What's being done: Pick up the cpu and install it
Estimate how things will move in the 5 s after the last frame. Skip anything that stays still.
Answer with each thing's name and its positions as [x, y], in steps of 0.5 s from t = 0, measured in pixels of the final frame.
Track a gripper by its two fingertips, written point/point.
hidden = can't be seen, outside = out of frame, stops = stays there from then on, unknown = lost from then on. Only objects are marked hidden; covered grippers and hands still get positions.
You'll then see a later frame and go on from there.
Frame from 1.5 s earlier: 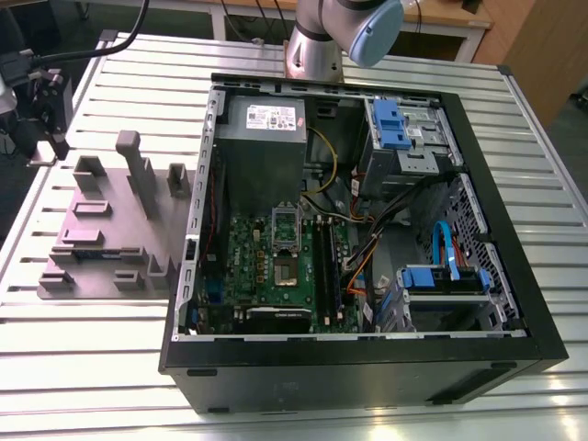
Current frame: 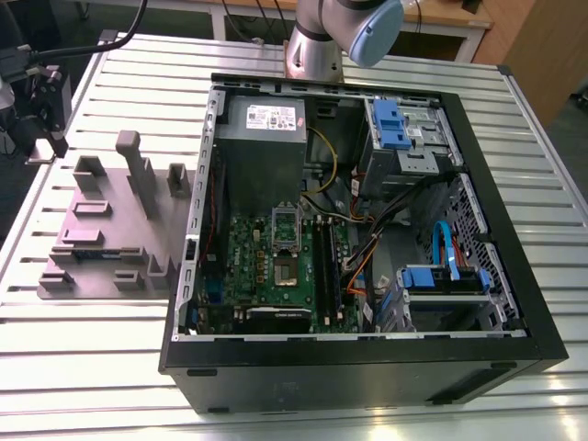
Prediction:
square silver CPU: [41, 151] [41, 150] [40, 149] [39, 148] [39, 147] [38, 146] [37, 146] [37, 145] [36, 144] [35, 142] [34, 140]
black robot gripper: [26, 152]/[61, 154] [25, 152]/[60, 153] [24, 151]/[59, 153] [24, 150]/[59, 152] [23, 149]/[58, 151] [22, 148]/[57, 150] [22, 148]/[57, 149] [21, 147]/[56, 149] [20, 146]/[55, 148] [19, 144]/[54, 146] [18, 142]/[53, 144]

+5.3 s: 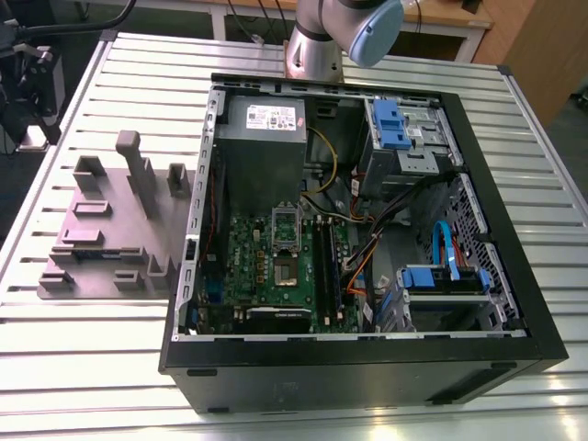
square silver CPU: [33, 139] [32, 137] [31, 135] [30, 134] [30, 133] [29, 132] [29, 131] [28, 129] [26, 125] [22, 116] [17, 107]
black robot gripper: [17, 141]/[52, 142] [16, 139]/[52, 140] [15, 137]/[51, 139] [14, 136]/[50, 138] [13, 135]/[49, 137] [13, 134]/[49, 136] [12, 133]/[48, 135] [11, 131]/[47, 133] [9, 127]/[46, 129] [4, 118]/[42, 120] [0, 109]/[38, 110]

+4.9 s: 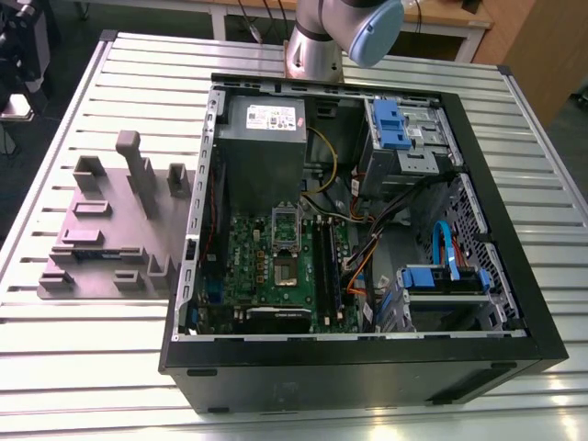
square silver CPU: [17, 107] [19, 106] [19, 103] [15, 94] [14, 91] [16, 90] [19, 93] [23, 96] [27, 99] stops
black robot gripper: [0, 109]/[38, 110] [2, 108]/[40, 109] [2, 105]/[40, 106] [1, 97]/[37, 98] [0, 93]/[36, 94] [0, 93]/[38, 94] [3, 96]/[42, 97] [6, 98]/[45, 100] [9, 101]/[49, 103] stops

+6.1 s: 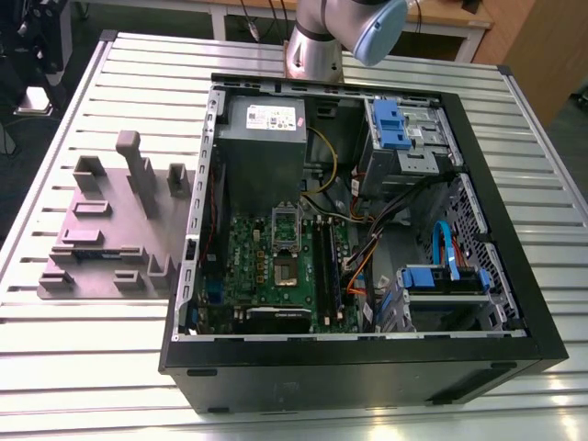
square silver CPU: [34, 101] [40, 101] [47, 102] [53, 102] [58, 102] [60, 102] [62, 103] [64, 103] [66, 103] [68, 105] [70, 107]
black robot gripper: [16, 104]/[56, 105] [22, 104]/[62, 105] [28, 104]/[68, 106] [35, 105]/[74, 106] [39, 105]/[79, 107] [42, 105]/[81, 107] [44, 105]/[83, 107] [46, 105]/[85, 108] [48, 105]/[87, 108] [50, 107]/[89, 110] [51, 110]/[91, 113]

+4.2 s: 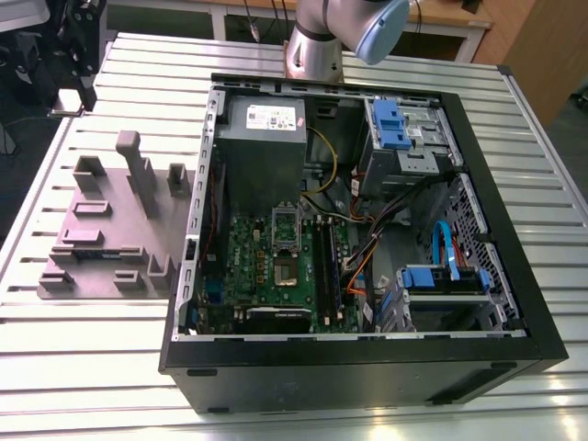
square silver CPU: [67, 103] [69, 106] [70, 108] [72, 111] [74, 114] [79, 115] [87, 115] [94, 116] [100, 116] [101, 119] [112, 121]
black robot gripper: [49, 106]/[88, 108] [50, 108]/[90, 111] [52, 111]/[92, 114] [54, 114]/[93, 117] [55, 117]/[95, 119] [61, 118]/[100, 121] [69, 118]/[108, 121] [76, 119]/[115, 122] [82, 120]/[121, 123] [82, 124]/[121, 126] [93, 125]/[131, 128]

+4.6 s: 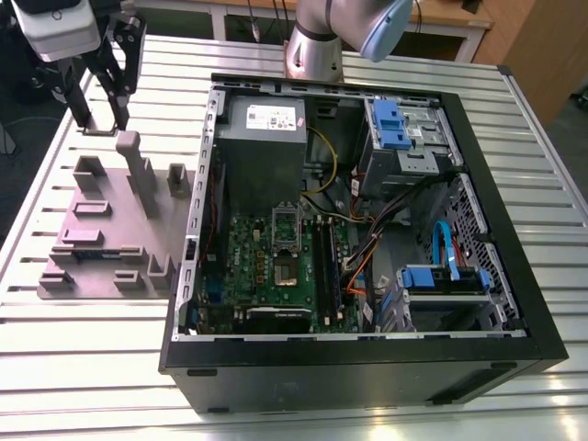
square silver CPU: [101, 119] [114, 122] [126, 124] [135, 125] [145, 126] [154, 128] [162, 129] [164, 129] [165, 129] [167, 129] [171, 129]
black robot gripper: [83, 124]/[121, 127] [96, 126]/[134, 129] [108, 127]/[145, 130] [117, 128]/[154, 131] [126, 129]/[164, 132] [136, 131]/[173, 133] [144, 131]/[180, 133] [146, 131]/[182, 134] [147, 131]/[184, 134] [149, 131]/[186, 134] [153, 131]/[190, 134]

